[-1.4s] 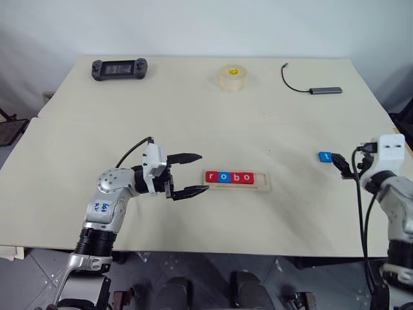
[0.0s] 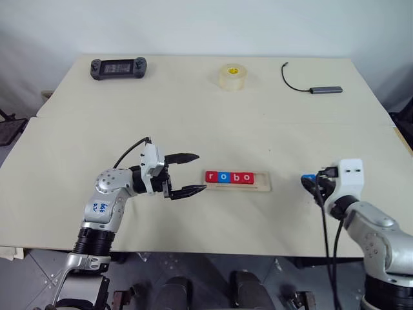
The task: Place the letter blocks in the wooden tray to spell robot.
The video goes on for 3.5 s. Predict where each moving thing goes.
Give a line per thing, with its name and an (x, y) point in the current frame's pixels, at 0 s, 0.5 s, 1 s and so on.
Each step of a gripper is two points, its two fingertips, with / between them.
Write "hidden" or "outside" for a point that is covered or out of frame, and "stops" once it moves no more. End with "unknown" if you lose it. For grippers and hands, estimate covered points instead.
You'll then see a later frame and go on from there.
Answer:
blue letter t block: (309, 179) (301, 185) (300, 186) (296, 185) (278, 174) (262, 177) stops
left gripper: (199, 157)/(207, 186) (199, 157)/(206, 186) (200, 156)/(206, 186) (199, 156)/(205, 186) (199, 155)/(205, 185) (199, 157)/(205, 187) (189, 158)/(196, 187) (178, 160)/(185, 187)
right gripper: (305, 177)/(301, 180) (311, 174)/(302, 185) (308, 172)/(303, 193) (297, 177)/(297, 192) (280, 167)/(280, 181) (263, 167)/(265, 185) (278, 170)/(276, 194) (299, 174)/(292, 202)

